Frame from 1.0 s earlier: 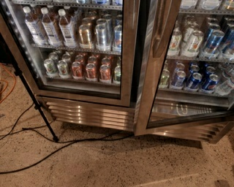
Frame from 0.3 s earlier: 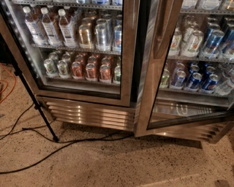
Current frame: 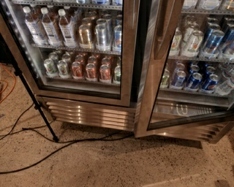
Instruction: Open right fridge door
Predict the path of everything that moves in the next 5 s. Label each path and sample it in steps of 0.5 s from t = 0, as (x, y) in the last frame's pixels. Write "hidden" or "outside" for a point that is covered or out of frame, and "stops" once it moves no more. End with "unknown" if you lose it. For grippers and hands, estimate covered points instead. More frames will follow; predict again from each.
steel-framed glass fridge door: (189, 66) (190, 67) (190, 67) (191, 68) (192, 69) (193, 71) (195, 72) (197, 74) (199, 77) (203, 83) (210, 117)

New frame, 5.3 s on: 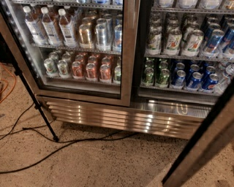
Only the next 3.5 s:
steel-framed glass fridge door: (214, 148) (223, 158) (233, 150) (233, 118) (233, 117) (233, 118) (232, 117) (231, 115)

